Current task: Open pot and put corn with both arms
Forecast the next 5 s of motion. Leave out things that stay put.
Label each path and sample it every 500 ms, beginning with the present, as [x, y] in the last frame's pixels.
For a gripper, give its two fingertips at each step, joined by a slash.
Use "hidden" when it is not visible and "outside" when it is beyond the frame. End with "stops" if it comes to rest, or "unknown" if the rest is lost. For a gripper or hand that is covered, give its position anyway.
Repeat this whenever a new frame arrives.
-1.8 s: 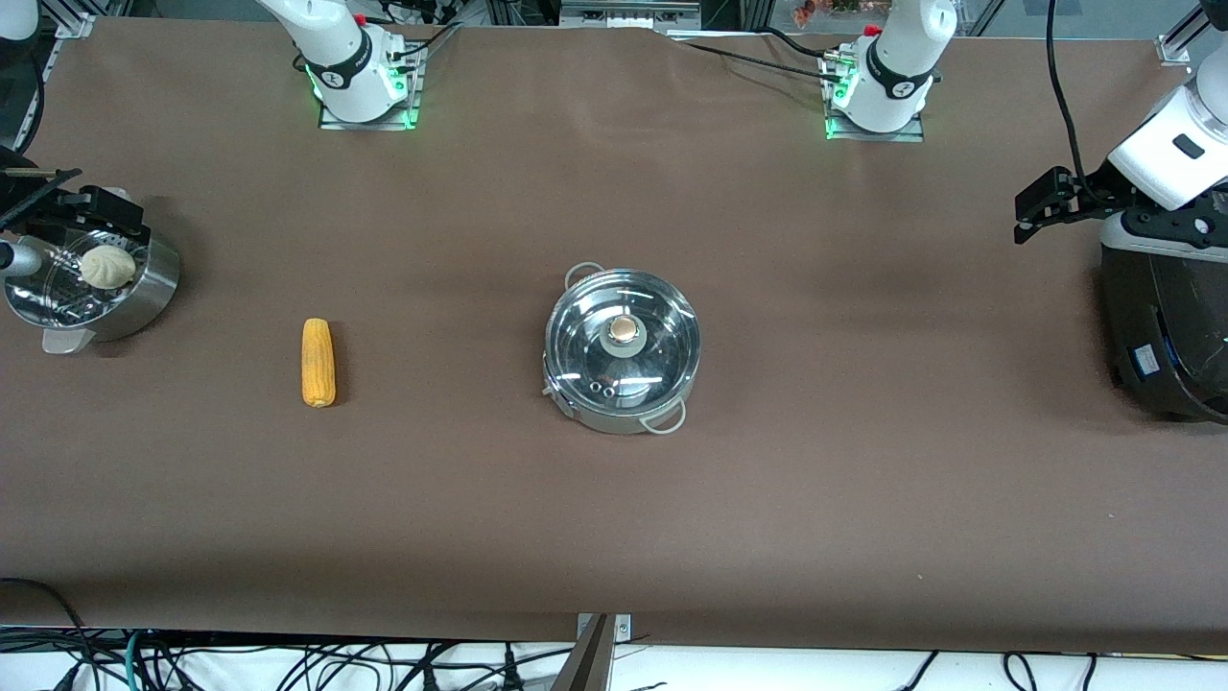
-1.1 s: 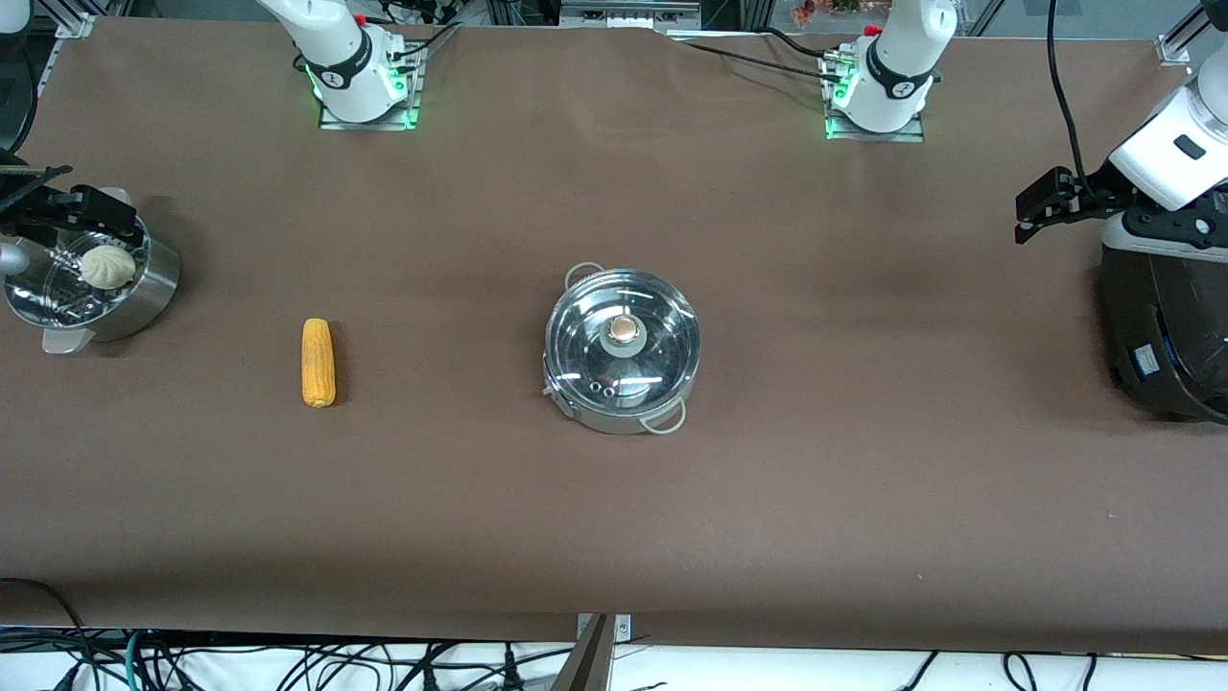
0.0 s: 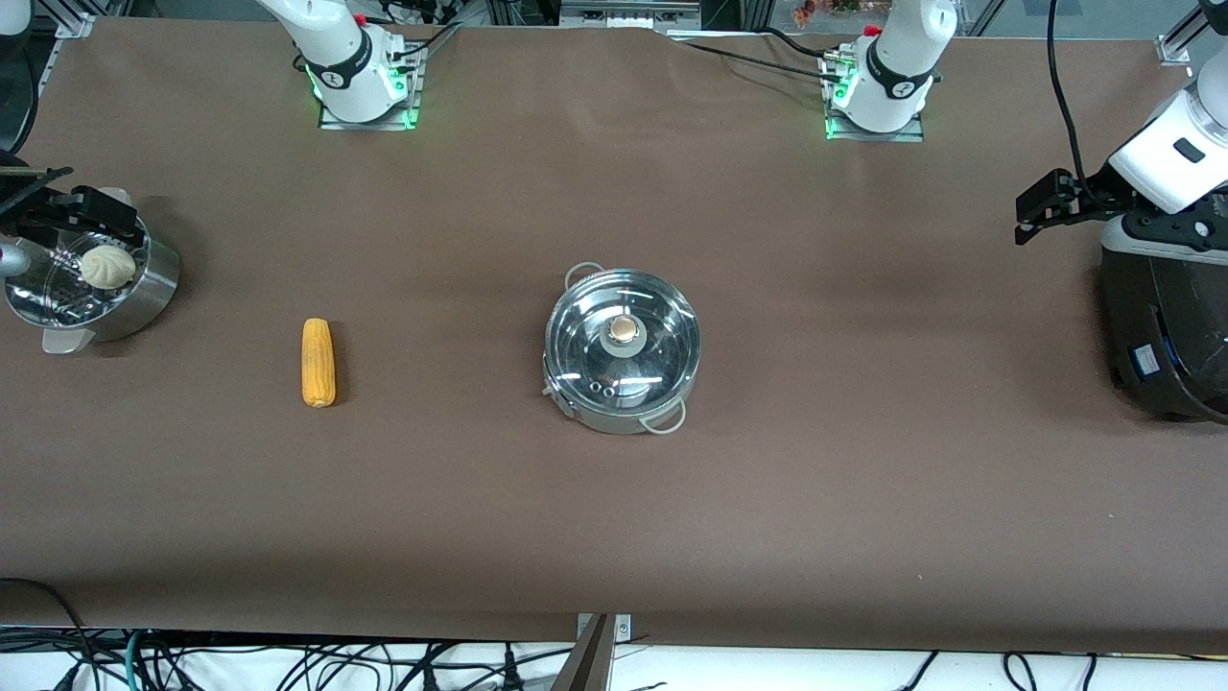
robot's left gripper: [1021, 237]/[1102, 247] [1001, 227]/[1080, 239] [891, 235]/[958, 260] [753, 283]/[815, 312] [650, 309]/[709, 330] [601, 319]/[661, 324] [597, 327]/[657, 327] [593, 337]/[651, 337] [589, 335]/[647, 335] [586, 332]/[643, 332] [603, 336]/[636, 336]
robot's right gripper: [58, 240]/[137, 240] [60, 242]/[139, 242] [93, 263]/[168, 261] [133, 304]/[202, 302] [204, 365]/[264, 362] [239, 378]/[295, 373] [264, 379]/[317, 373] [281, 376]/[332, 368] [287, 376]/[337, 367] stops

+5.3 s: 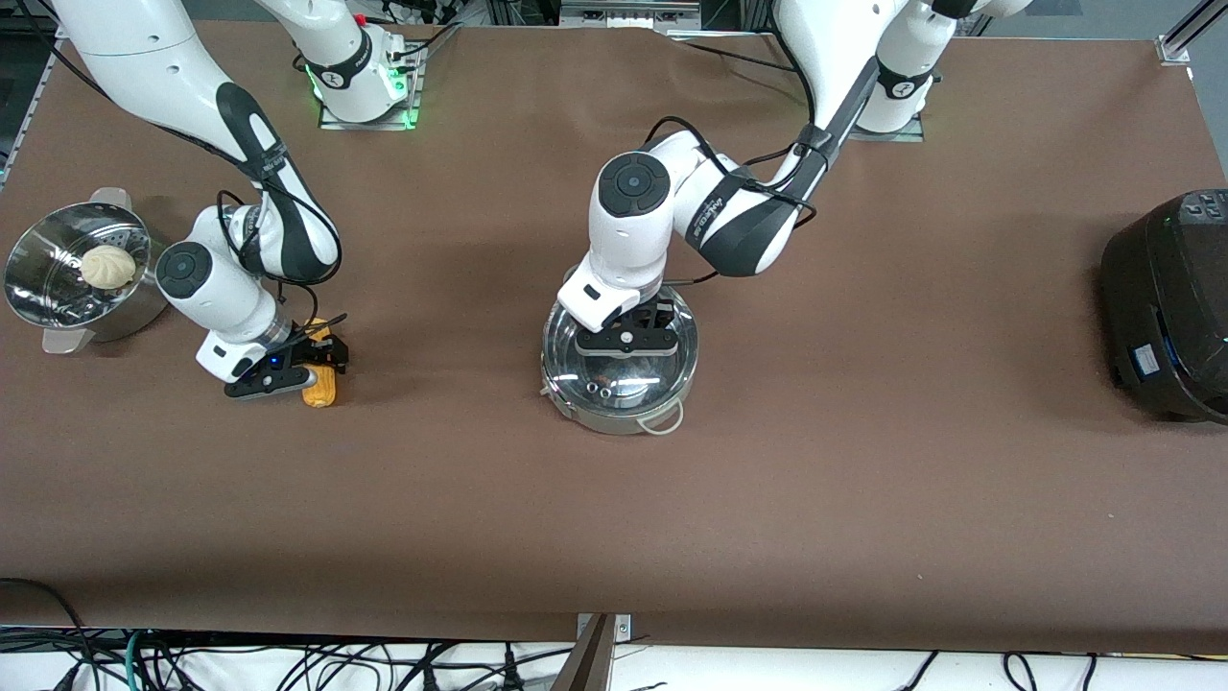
yellow corn cob: [319, 363] [320, 362] [313, 354] [285, 318] [320, 290] [395, 272] [488, 264] [556, 271] [592, 299] [605, 323] [618, 330]
glass pot lid with knob: [620, 340] [665, 318] [737, 306] [871, 332] [934, 354] [950, 367] [927, 372] [931, 383] stops
robot's left gripper: [604, 336]/[635, 336] [625, 304]/[657, 302] [716, 296]/[752, 295] [855, 334]/[892, 343] [963, 349]/[996, 364] [945, 362]/[974, 376] [919, 366]/[945, 379] [932, 372]/[958, 385] [927, 371]/[958, 387] [920, 368]/[967, 392] [950, 355]/[1005, 382]
robot's right gripper: [295, 378]/[339, 369] [309, 378]/[330, 374] [309, 371]/[326, 367] [280, 335]/[299, 331] [291, 311]/[312, 308] [385, 289]/[406, 290] [481, 280]/[501, 284] [544, 285]/[564, 291] [576, 313]/[595, 319] [593, 345]/[611, 351] [607, 338]/[625, 342]

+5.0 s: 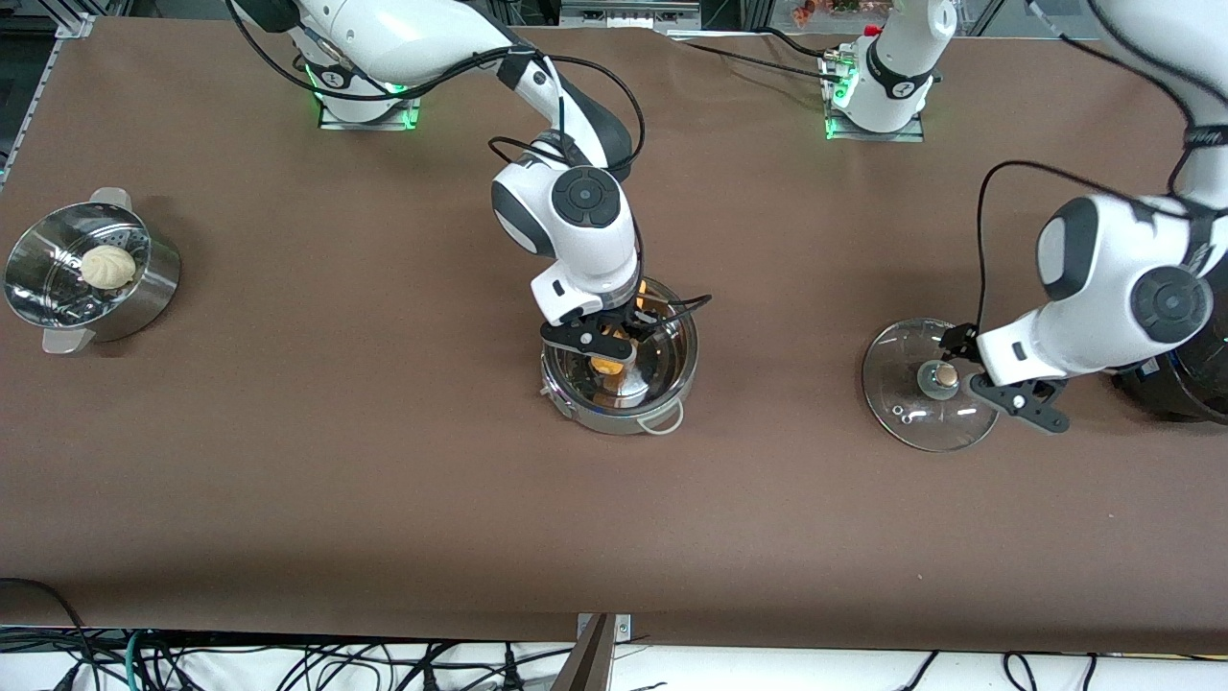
yellow corn cob: [618, 330] [616, 335] [611, 344] [602, 348] stops
robot's left gripper: [950, 355]/[1005, 382] [1002, 295]/[1068, 328] [989, 275]/[1057, 307] [986, 276]/[1055, 307] [987, 276]/[1055, 307] [986, 276]/[1054, 307] [982, 277]/[1051, 306] [983, 274]/[1053, 297] stops
robot's right gripper: [607, 338]/[625, 342] [607, 340]/[624, 345] [593, 335]/[638, 346] [581, 338]/[635, 350] [510, 340]/[572, 348] [369, 344]/[440, 351] [213, 334]/[290, 341] [133, 331]/[206, 343] [80, 310]/[156, 309] [69, 267]/[146, 262] [51, 213]/[129, 214]

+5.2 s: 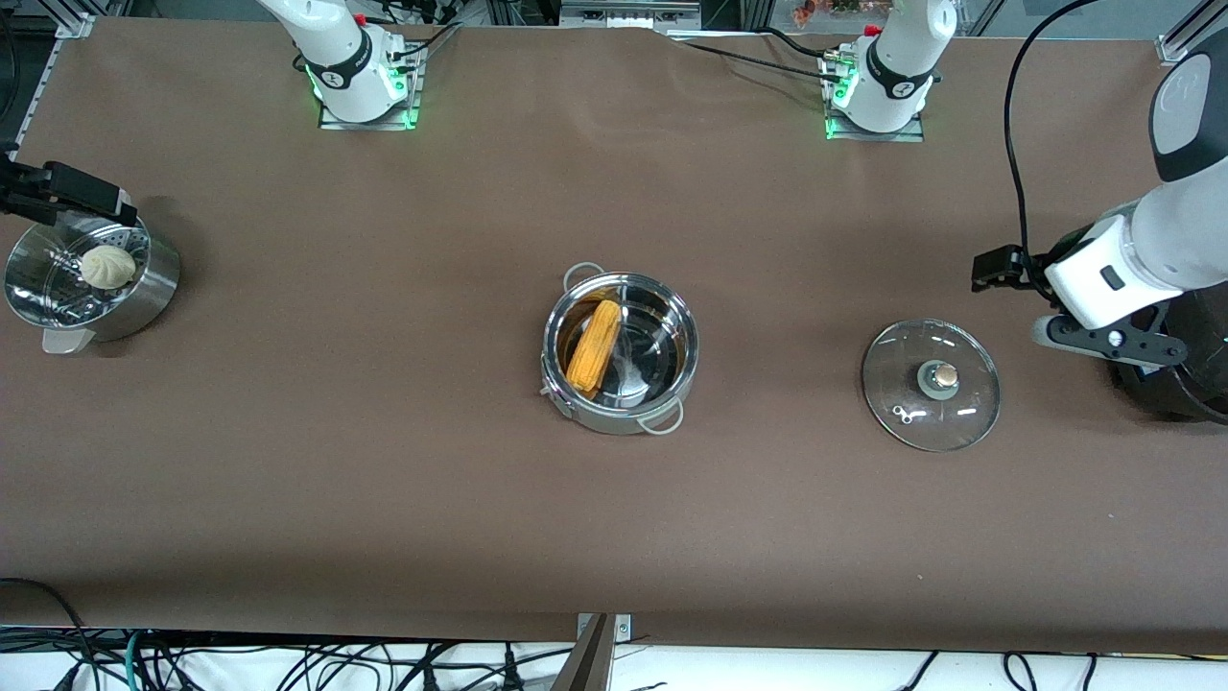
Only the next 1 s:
robot's left gripper: [978, 284]/[1052, 299] [1032, 294]/[1116, 303] [1032, 272]/[1114, 278]

